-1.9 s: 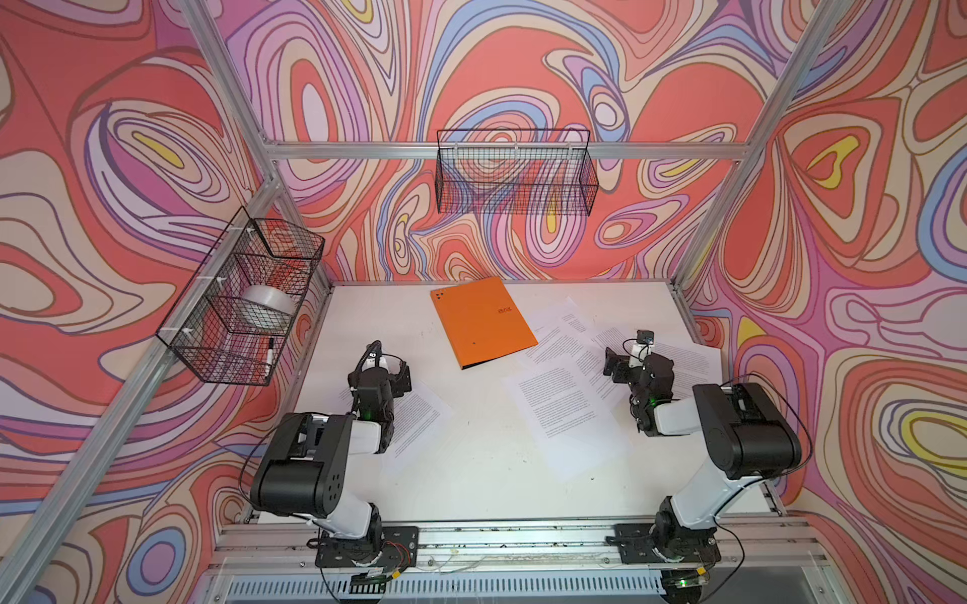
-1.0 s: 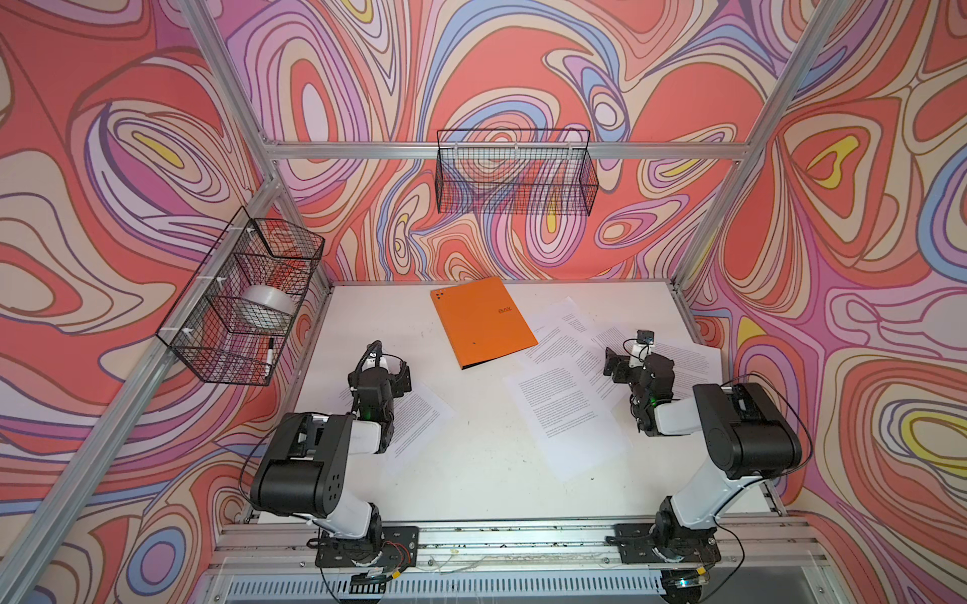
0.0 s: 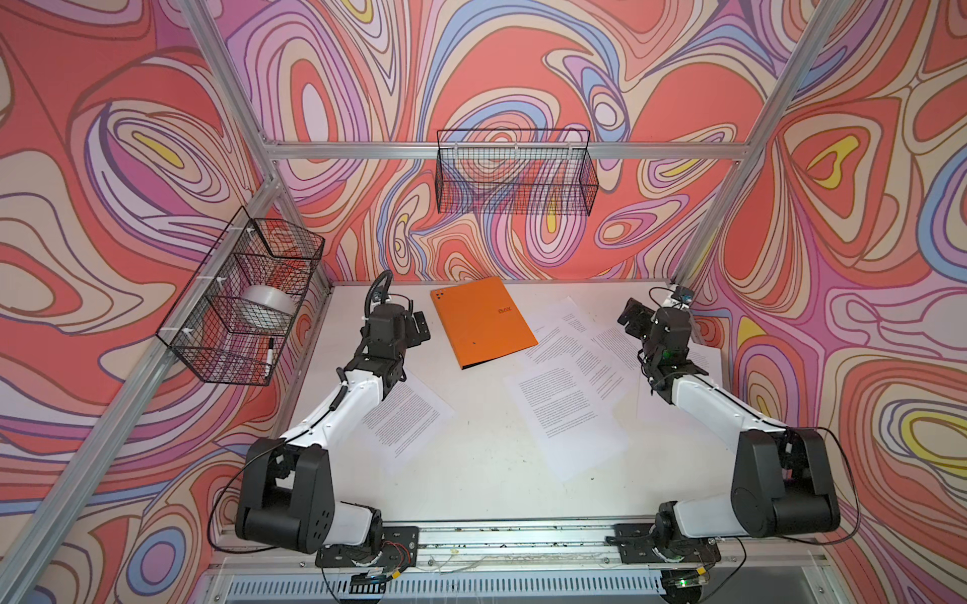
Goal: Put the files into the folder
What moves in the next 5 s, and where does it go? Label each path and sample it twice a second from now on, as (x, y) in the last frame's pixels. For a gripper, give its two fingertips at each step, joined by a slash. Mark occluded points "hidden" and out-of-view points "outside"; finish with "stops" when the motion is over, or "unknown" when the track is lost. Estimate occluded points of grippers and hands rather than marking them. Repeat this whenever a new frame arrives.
orange folder with black interior: (482, 320) (482, 320) (482, 320) (481, 320) (486, 328) (497, 328) (502, 326) (529, 333) (537, 339) (523, 345) (500, 349)
printed paper sheet: (565, 417) (565, 417) (565, 417) (565, 417) (570, 423) (574, 424) (576, 427) (596, 445) (604, 453) stops
printed paper sheet: (586, 367) (586, 367) (586, 367) (586, 367) (591, 370) (595, 373) (598, 374) (605, 378) stops
robot's left gripper: (383, 326)/(420, 316) (442, 346)/(465, 330) (441, 337)/(457, 321) (446, 332)/(460, 319) (449, 337)/(464, 327) (461, 348)/(477, 339) (458, 348)/(482, 333) (437, 340)/(465, 326) (425, 344)/(454, 328) (392, 328)/(419, 306) (402, 323)/(431, 304)
robot's right gripper: (629, 300)/(661, 316) (529, 315)/(550, 322) (508, 319)/(529, 326) (503, 318)/(523, 323) (508, 328)/(526, 335) (508, 322)/(516, 327) (514, 316)/(514, 316) (543, 321)/(543, 321) (519, 321)/(538, 323) (430, 334)/(456, 331) (436, 350)/(455, 349)

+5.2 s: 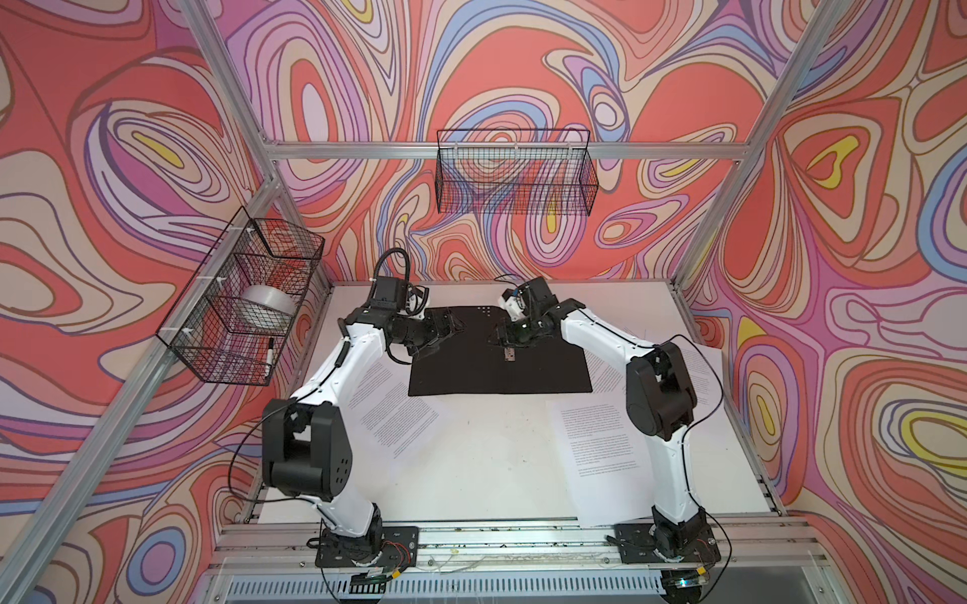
robot's left gripper: (440, 346)/(466, 328) (462, 356)/(480, 335) (458, 364)/(475, 343) (457, 365)/(474, 344) (453, 365)/(471, 344) (447, 365)/(468, 345) (447, 365)/(468, 345) (447, 365)/(468, 344) (448, 365)/(468, 344) (448, 364)/(467, 343) (466, 358)/(489, 340)
robot's right gripper: (486, 343)/(497, 344) (505, 351)/(514, 353) (505, 354)/(511, 355) (505, 356)/(507, 356) (507, 356)/(507, 356) (510, 357)/(511, 357) (507, 351)/(511, 352) (515, 338)/(522, 340) (500, 348)/(503, 349) (493, 312)/(504, 316) (548, 305)/(571, 317)

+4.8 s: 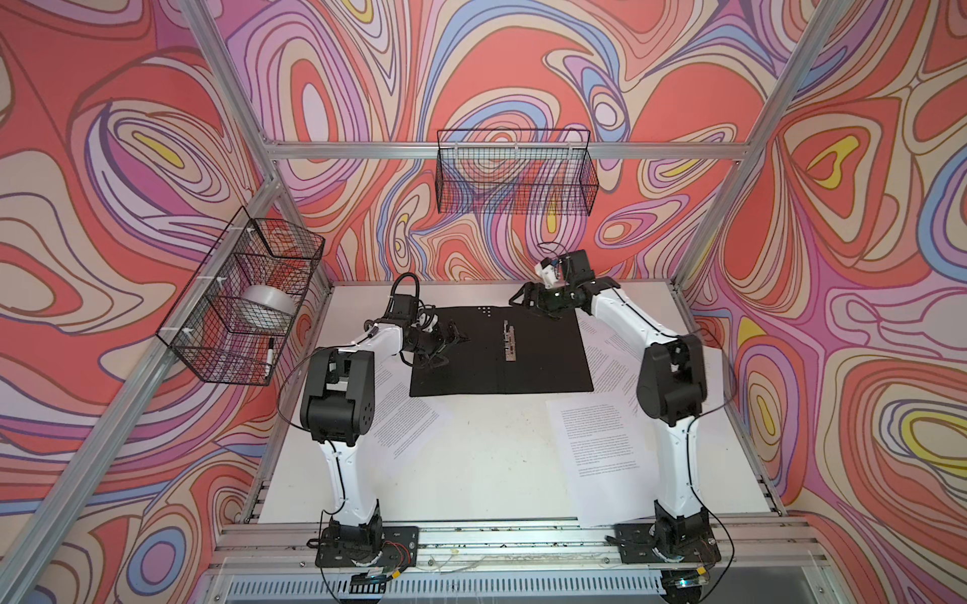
printed paper sheet: (604, 455) (605, 455) (608, 455) (591, 447) (580, 439) (580, 431) (580, 433) (580, 431) (581, 430) (585, 422) (600, 392)
robot's left gripper: (450, 360)/(471, 339) (530, 397)/(559, 391) (565, 433)/(596, 431) (558, 414)/(588, 410) (550, 403)/(579, 396) (551, 396)/(579, 388) (551, 395)/(579, 387) (551, 395)/(578, 387) (551, 396)/(578, 387) (552, 394)/(578, 384) (539, 339)/(563, 327)
robot's right gripper: (511, 302)/(531, 310) (609, 362)/(635, 384) (622, 384)/(647, 411) (621, 397)/(648, 423) (611, 408)/(635, 436) (598, 399)/(618, 426) (597, 412)/(617, 440) (601, 420)/(615, 440) (603, 419)/(608, 425) (605, 424)/(605, 424) (614, 385)/(614, 385)

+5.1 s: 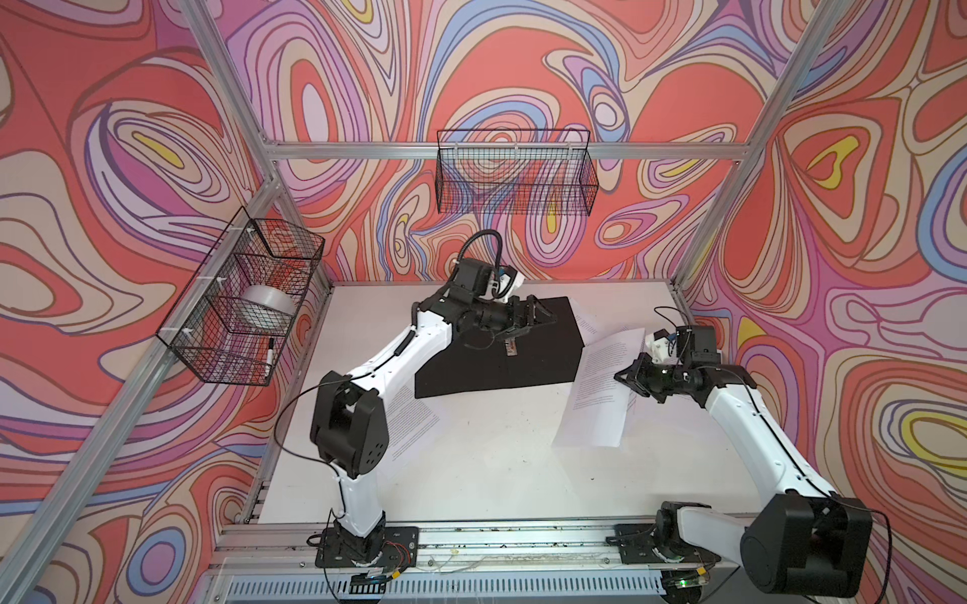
printed paper sheet: (601, 388) (577, 322) (523, 299) (551, 334) (551, 340) stops
robot's left gripper: (531, 330)/(556, 320) (477, 350)/(507, 346) (459, 355)/(489, 354) (459, 354)/(490, 353) (461, 356)/(491, 355) stops
robot's right gripper: (615, 376)/(616, 376) (572, 310)/(573, 310) (541, 288)/(542, 288) (570, 321)/(570, 321) (568, 327)/(568, 327) stops

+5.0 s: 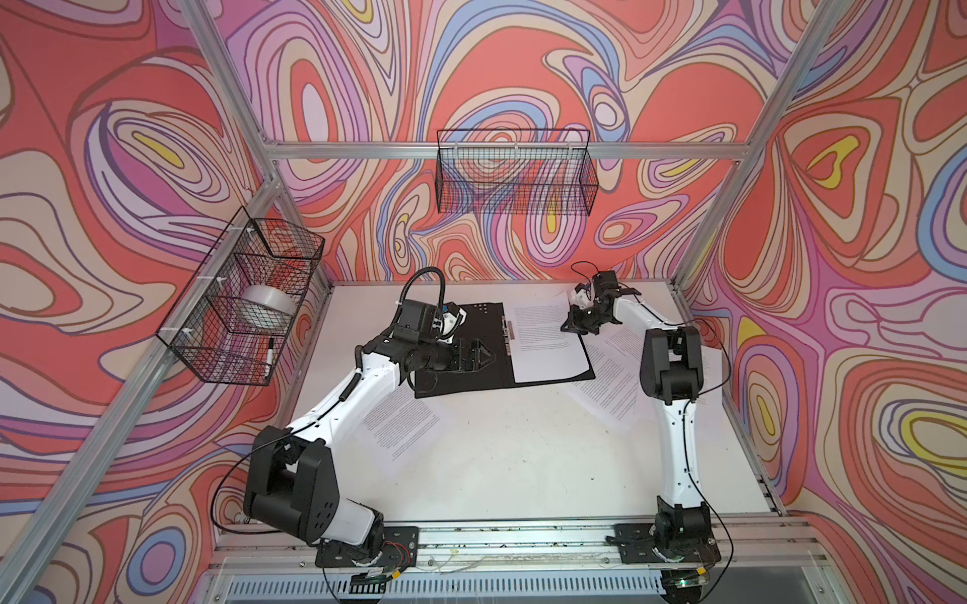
printed paper sheet: (393, 418) (393, 418) (393, 418) (393, 418) (393, 418) (393, 418) (393, 418) (394, 419) (405, 425) (456, 444) (522, 456)
robot's left gripper: (465, 361)/(494, 358) (465, 360)/(494, 358) (465, 360)/(494, 357) (465, 360)/(493, 357) (465, 360)/(493, 357) (454, 357)/(485, 354) (409, 394)/(443, 379) (401, 421)/(432, 401) (424, 422)/(455, 406) (493, 422)/(527, 415) (543, 417)/(577, 414)
robot's right gripper: (562, 329)/(562, 329) (560, 329)/(561, 329) (555, 325)/(562, 328) (555, 323)/(569, 328) (555, 324)/(573, 328) (569, 309)/(599, 314) (577, 299)/(605, 310) (578, 334)/(603, 346) (578, 340)/(602, 351) (579, 351)/(602, 362) (582, 365)/(605, 378)

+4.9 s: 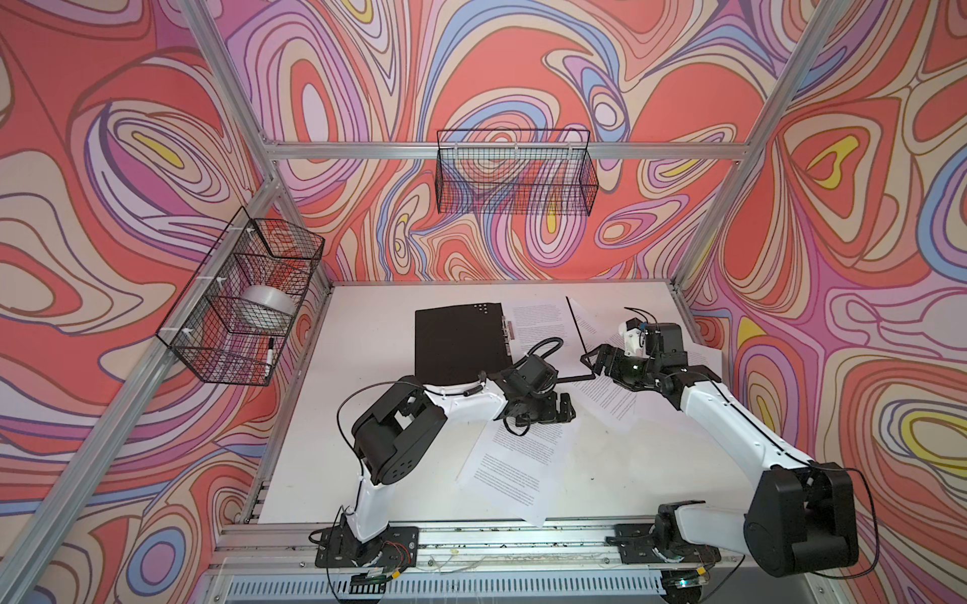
printed paper sheet: (518, 462) (533, 438) (529, 435) (529, 436) (525, 440) (525, 435) (530, 435) (538, 432) (547, 424) stops
robot's left gripper: (540, 419)/(574, 415) (542, 401)/(574, 396) (535, 409)/(566, 402) (513, 436)/(544, 432) (509, 438)/(540, 436) (516, 436)/(545, 434) (517, 435)/(545, 433) (521, 431)/(546, 427) (529, 422)/(554, 417) stops
robot's right gripper: (581, 358)/(604, 370) (582, 373)/(605, 387) (579, 393)/(600, 407) (566, 407)/(587, 420) (554, 410)/(575, 422) (547, 411)/(568, 426) (553, 427)/(572, 446) (562, 437)/(584, 458) (567, 434)/(593, 459) (567, 433)/(595, 460) (547, 415)/(570, 439)

